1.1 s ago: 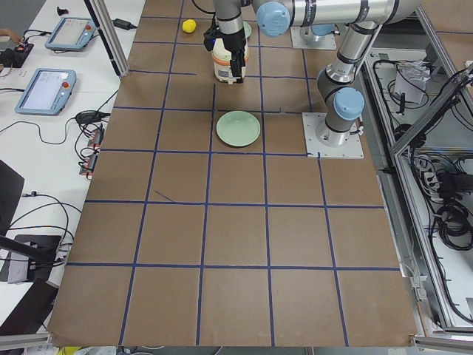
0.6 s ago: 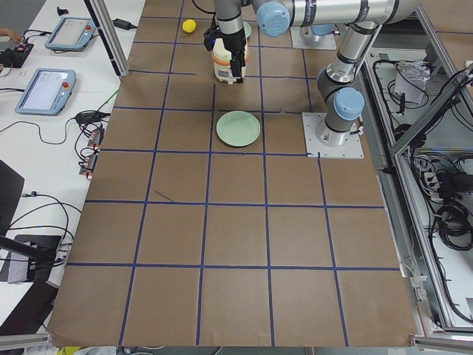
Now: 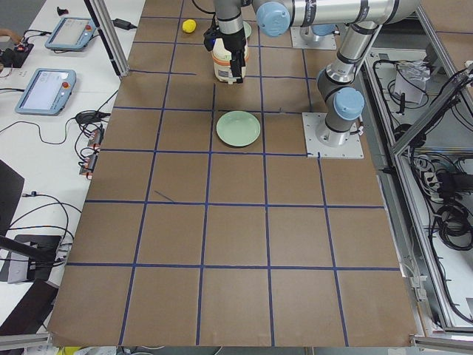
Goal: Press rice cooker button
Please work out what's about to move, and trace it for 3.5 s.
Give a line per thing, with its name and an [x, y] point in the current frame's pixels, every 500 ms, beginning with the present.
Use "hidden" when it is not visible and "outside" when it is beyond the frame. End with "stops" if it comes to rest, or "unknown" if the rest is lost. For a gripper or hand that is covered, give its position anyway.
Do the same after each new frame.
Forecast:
white rice cooker lid: [230, 50] [230, 50] [230, 50] [230, 50] [230, 50] [231, 49] [237, 42] [242, 35]

